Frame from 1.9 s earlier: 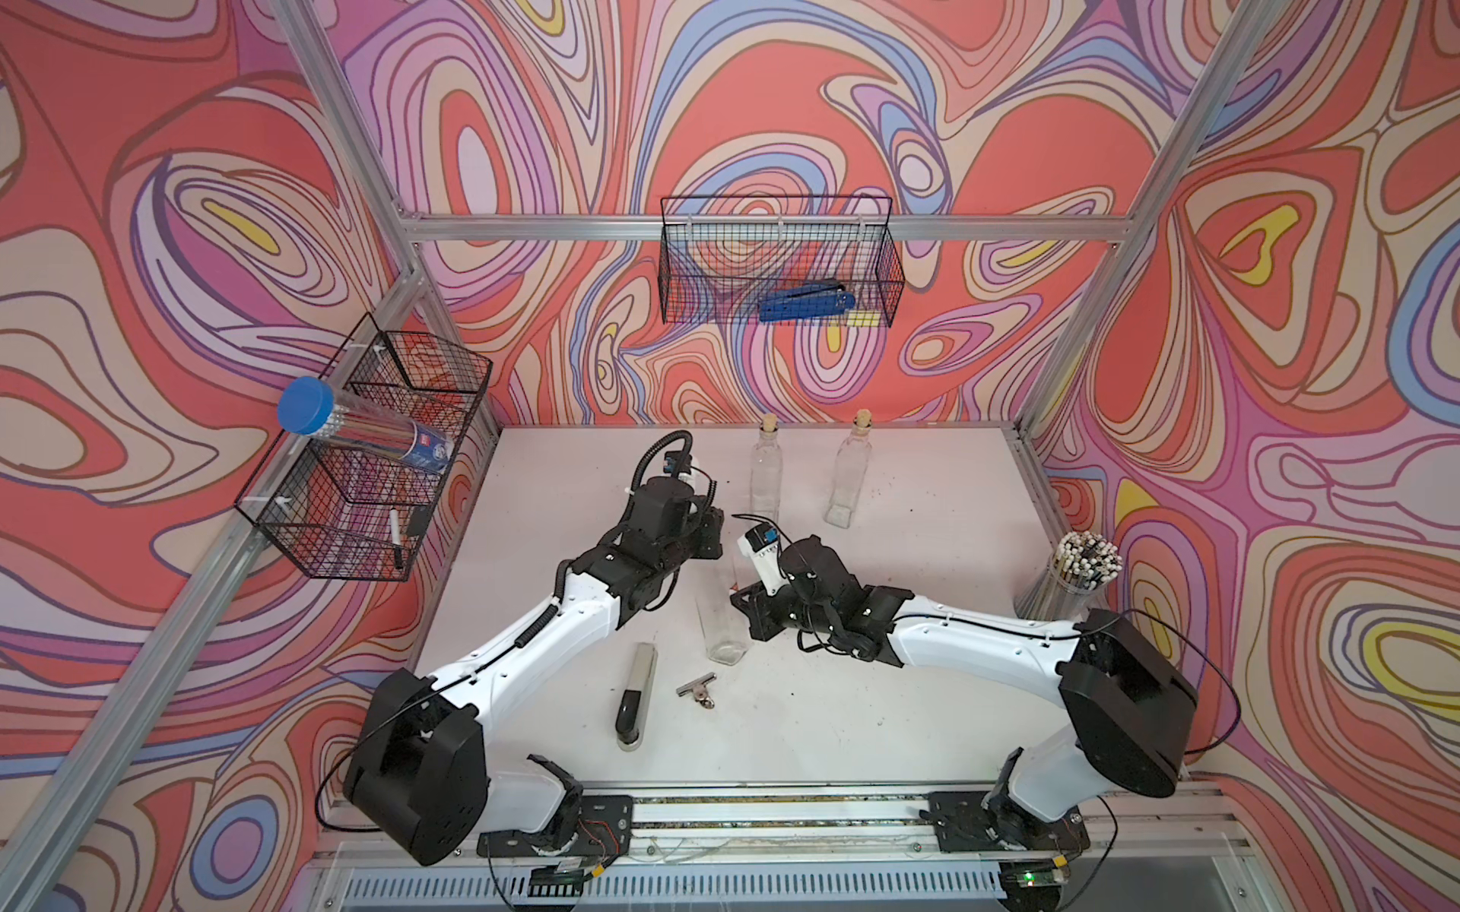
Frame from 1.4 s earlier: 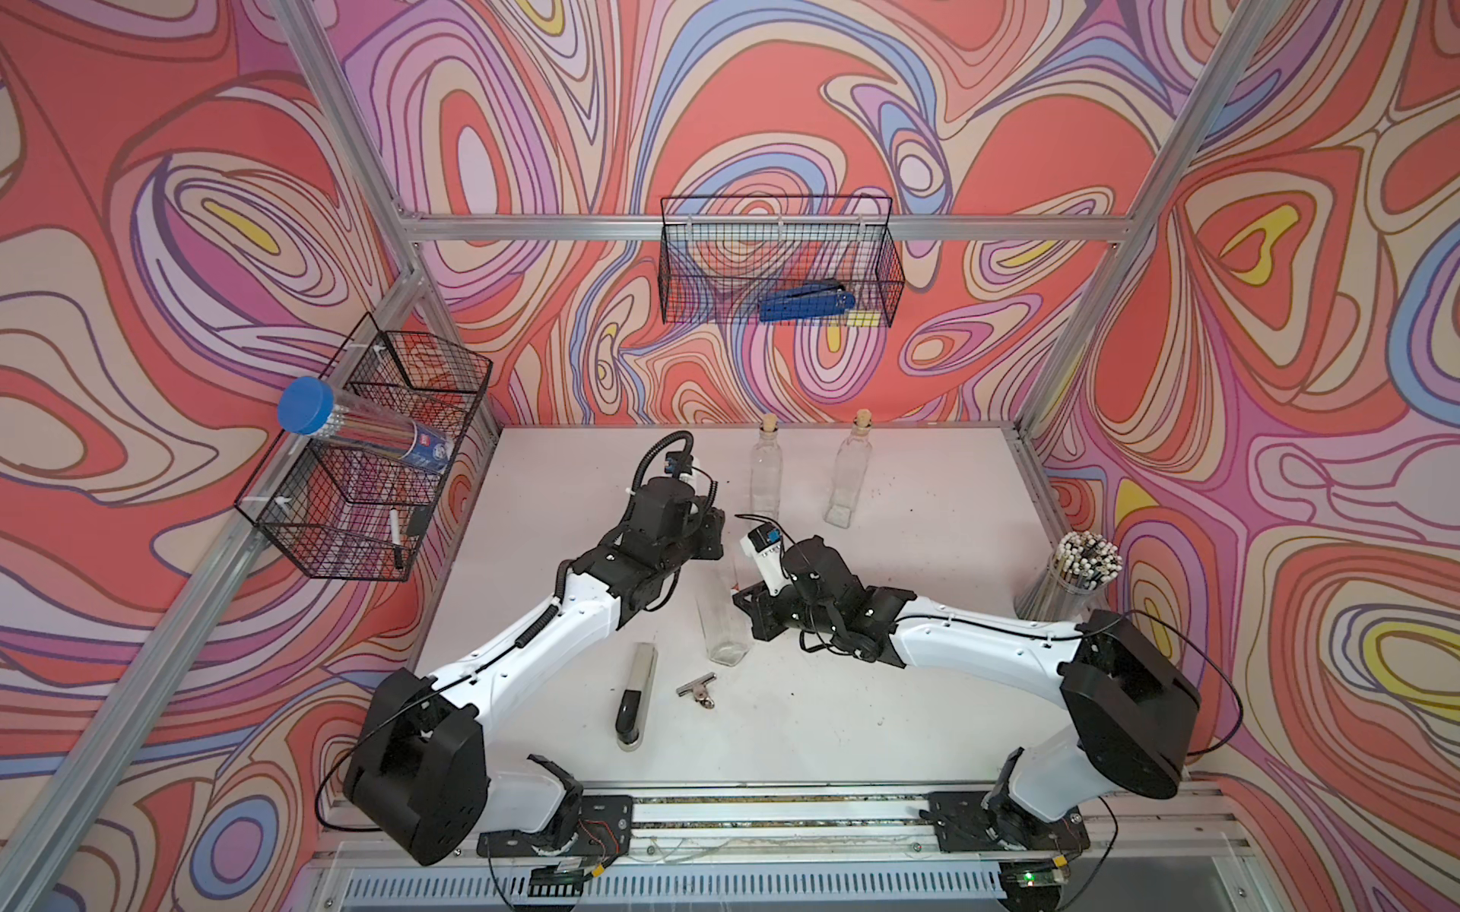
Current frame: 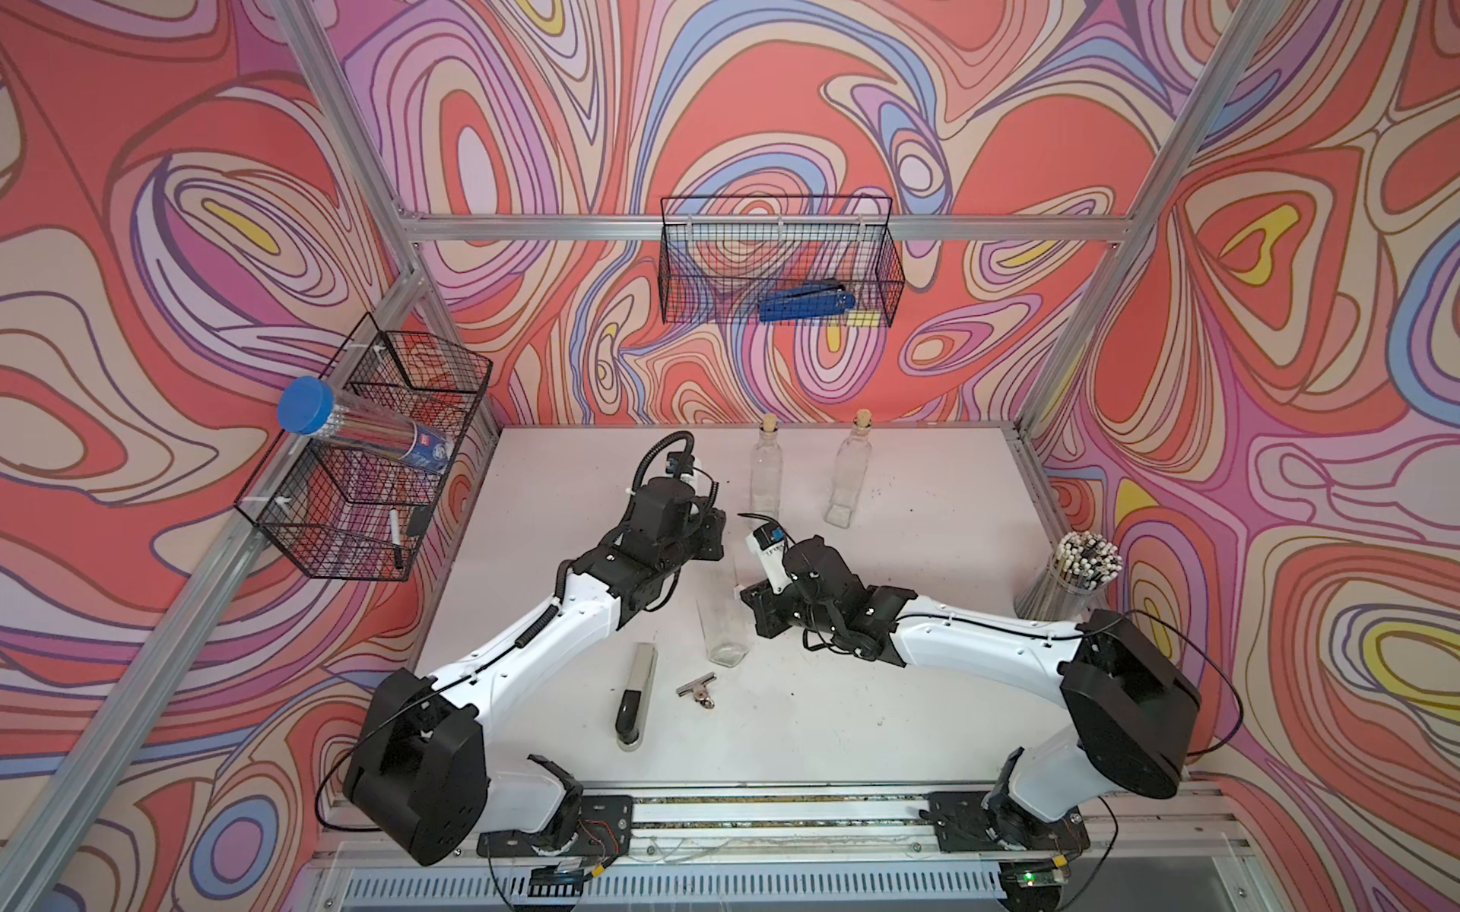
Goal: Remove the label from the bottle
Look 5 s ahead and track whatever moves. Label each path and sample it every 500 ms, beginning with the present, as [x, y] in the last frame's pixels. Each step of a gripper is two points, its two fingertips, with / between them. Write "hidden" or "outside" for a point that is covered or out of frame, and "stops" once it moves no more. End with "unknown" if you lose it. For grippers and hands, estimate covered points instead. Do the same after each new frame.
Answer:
clear glass bottle: [719, 600] [719, 600] [719, 600] [719, 602] [719, 603] [719, 604] [722, 607] [723, 599] [727, 577] [733, 566] [734, 563]
red and white label: [737, 591] [739, 591] [741, 591] [741, 591] [742, 591] [744, 593] [748, 598] [749, 591] [751, 572] stops
robot's left gripper: [707, 516]/[723, 517] [707, 516]/[723, 517] [707, 516]/[724, 517] [708, 518]/[725, 518] [709, 518]/[725, 519] [709, 520]/[725, 521] [716, 523]/[731, 525] [716, 520]/[729, 523] [709, 492]/[719, 496] [718, 482]/[725, 485] [717, 482]/[725, 483]
robot's right gripper: [744, 595]/[745, 594] [746, 593]/[748, 592] [749, 591]/[751, 591] [753, 590]/[754, 589] [754, 591]/[755, 591] [748, 606]/[775, 586] [739, 618]/[769, 594] [751, 640]/[781, 608] [755, 632]/[775, 600] [744, 629]/[751, 606] [744, 629]/[752, 606]

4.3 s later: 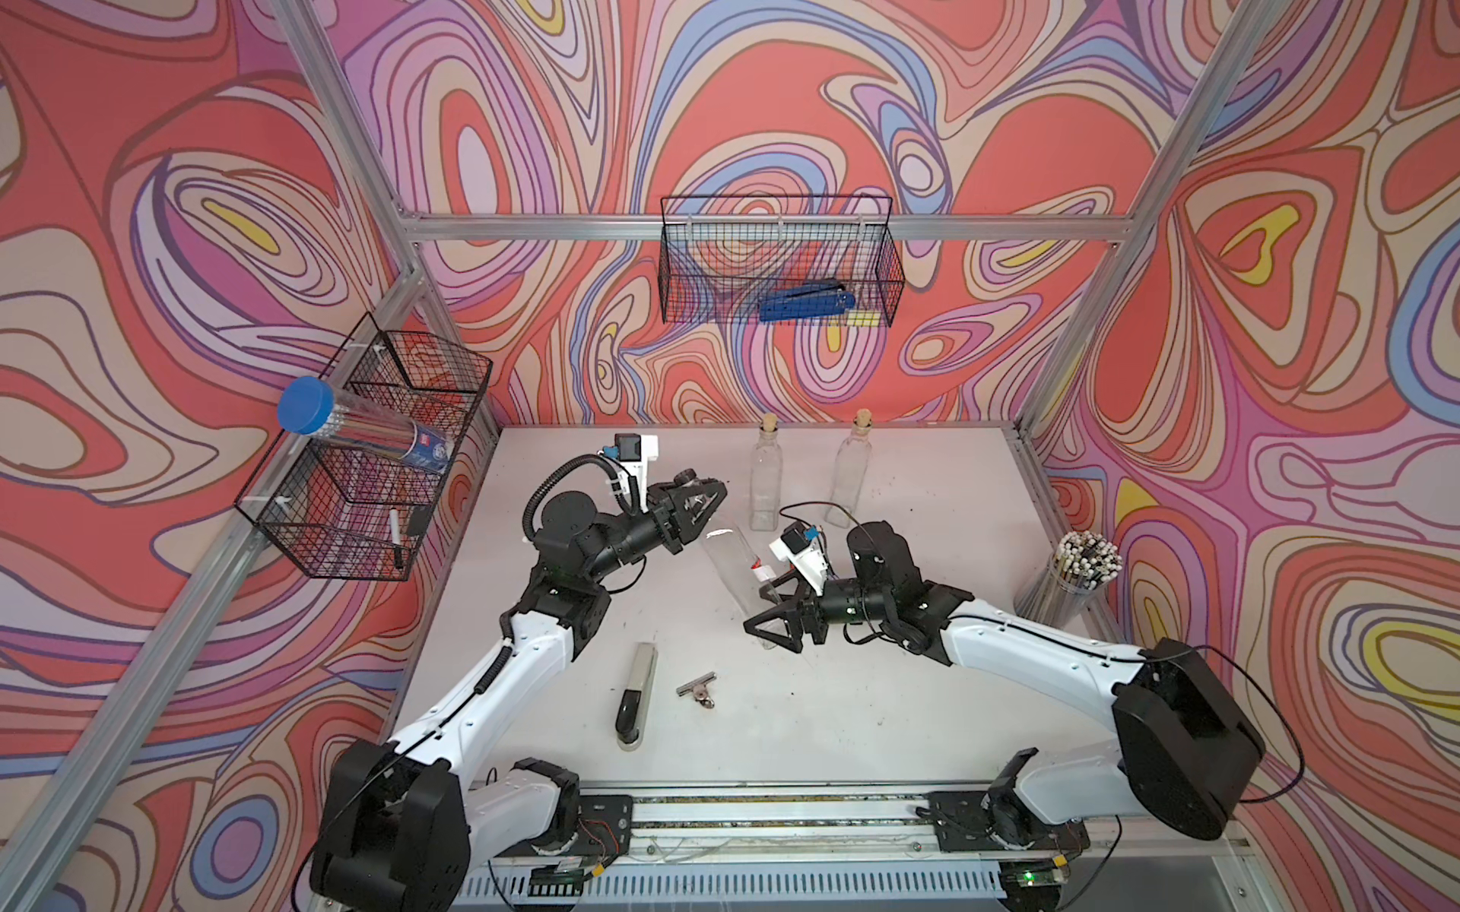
clear glass bottle: [732, 568] [734, 565] [738, 548] [739, 540] [732, 556] [737, 559] [732, 566] [721, 601] stops
red and white label: [757, 568] [756, 566] [758, 560] [757, 559] [748, 570] [751, 575] [747, 576] [730, 594] stops
robot's left gripper: [717, 485]/[725, 489] [718, 481]/[725, 484] [704, 484]/[720, 485] [701, 488]/[724, 487] [701, 480]/[723, 478] [719, 483]/[731, 482] [717, 484]/[728, 483] [702, 512]/[716, 510] stops
robot's right gripper: [746, 627]/[761, 596] [743, 633]/[748, 610] [753, 610]/[768, 590] [749, 614]/[766, 592] [745, 625]/[761, 602] [745, 626]/[761, 603] [742, 626]/[759, 603] [738, 622]/[767, 591] [748, 623]/[777, 594] [737, 610]/[758, 591] [719, 607]/[736, 592]

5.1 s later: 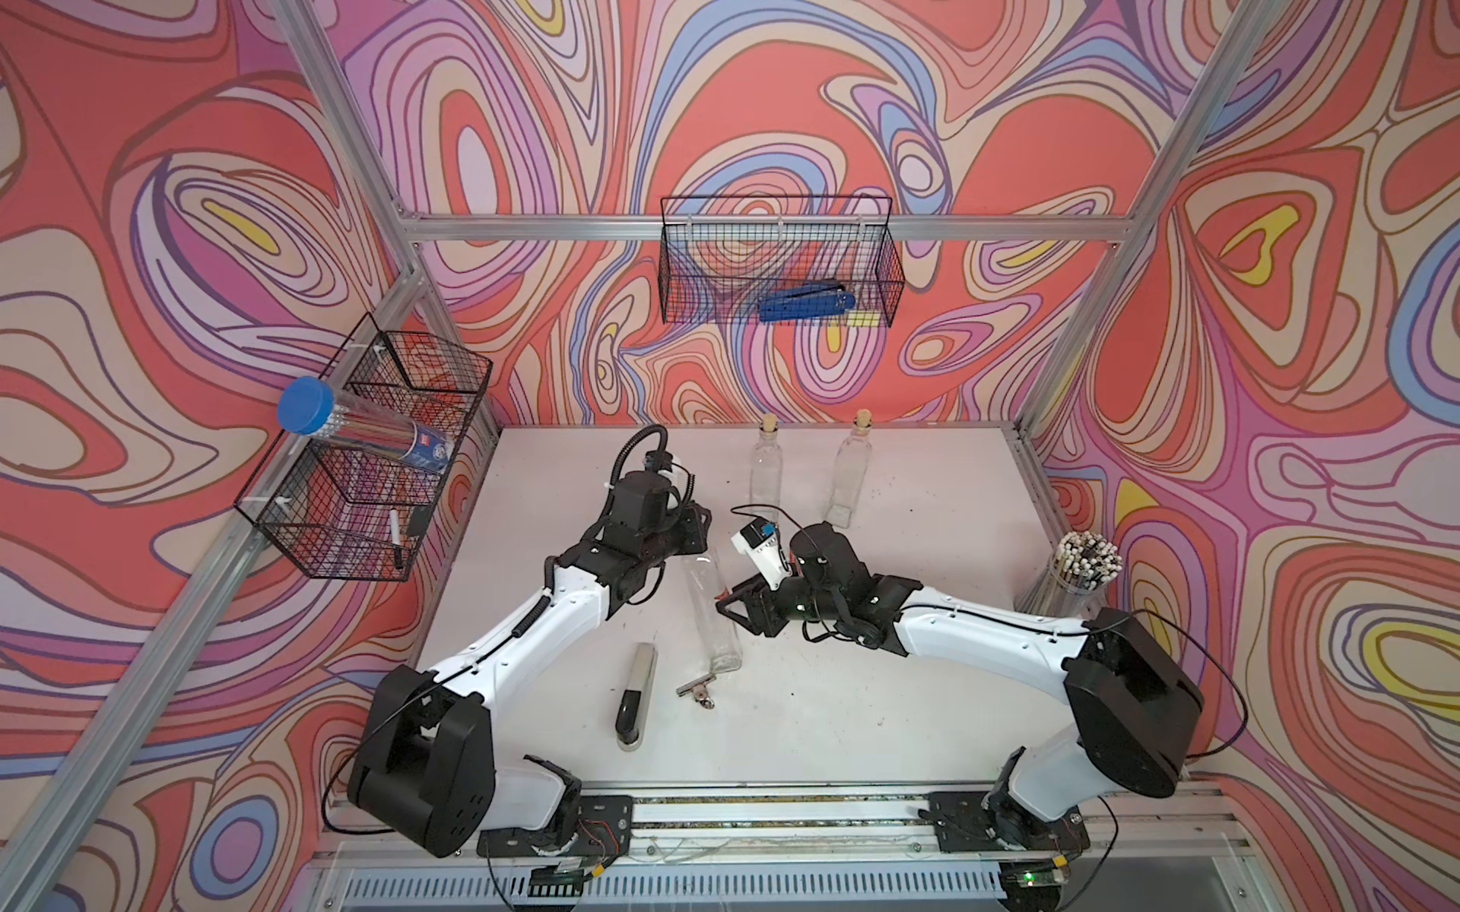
robot's right gripper: [717, 608]/[733, 594] [715, 609]/[723, 601] [718, 605]/[719, 604] [720, 602]/[721, 601] [727, 600]/[729, 599] [730, 600]/[732, 599] [734, 599]/[736, 598] [739, 598]/[740, 597] stops

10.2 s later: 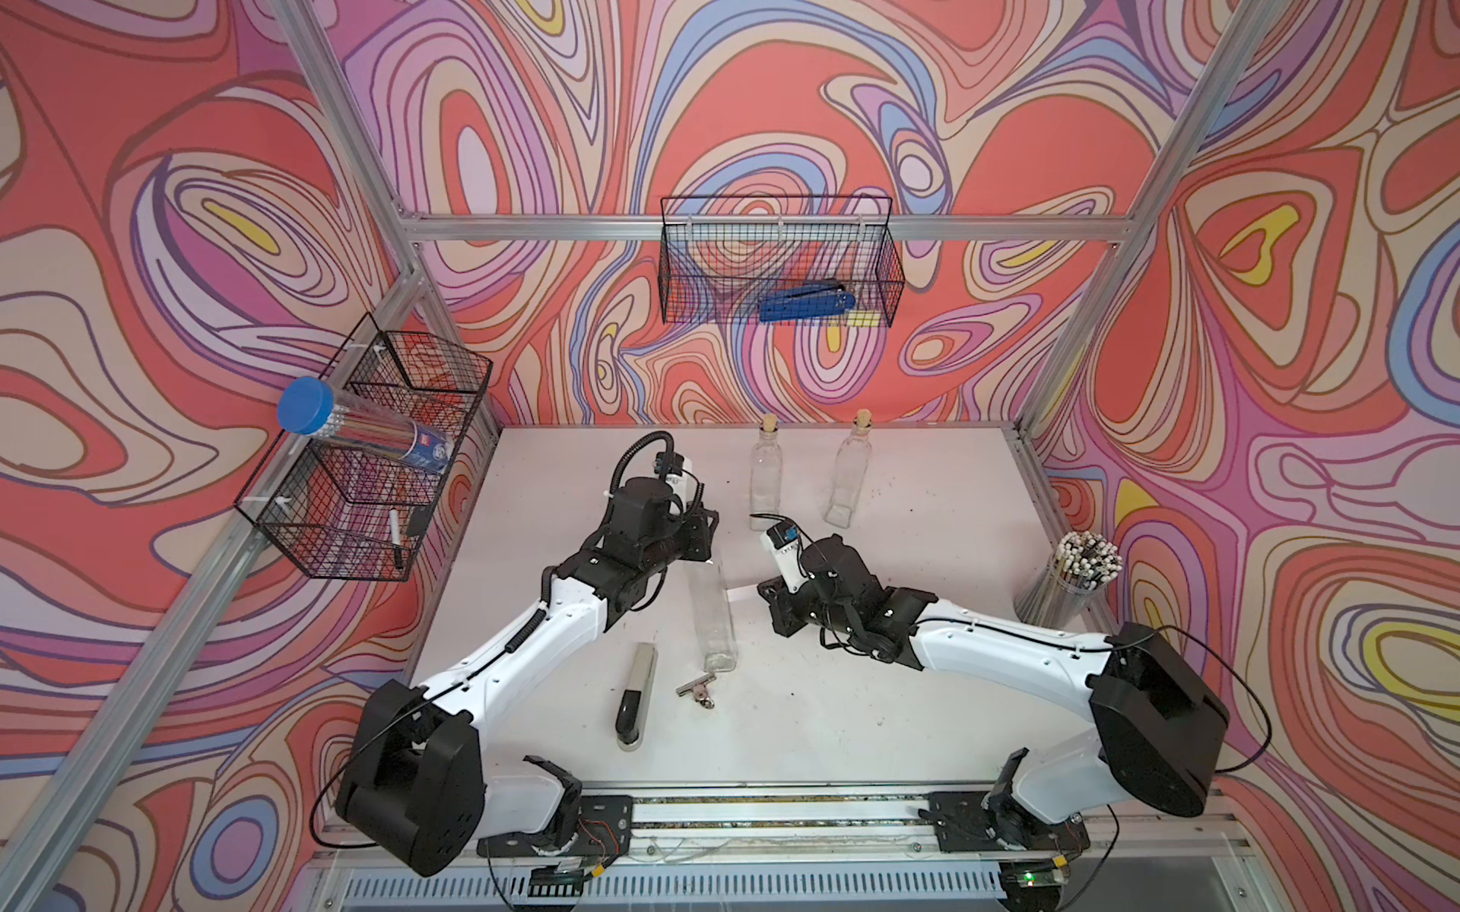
clear glass bottle: [712, 606] [712, 606] [712, 606] [712, 606] [712, 606] [710, 606] [708, 603] [703, 564] [700, 522] [700, 509] [700, 509]
red and white label: [741, 593] [743, 593] [744, 593] [744, 593] [745, 591] [768, 578] stops
robot's left gripper: [701, 516]/[716, 516] [701, 516]/[716, 516] [701, 516]/[716, 516] [700, 516]/[716, 516] [702, 516]/[717, 517] [702, 516]/[717, 517] [701, 515]/[717, 517] [696, 483]/[713, 486] [699, 445]/[715, 449] stops

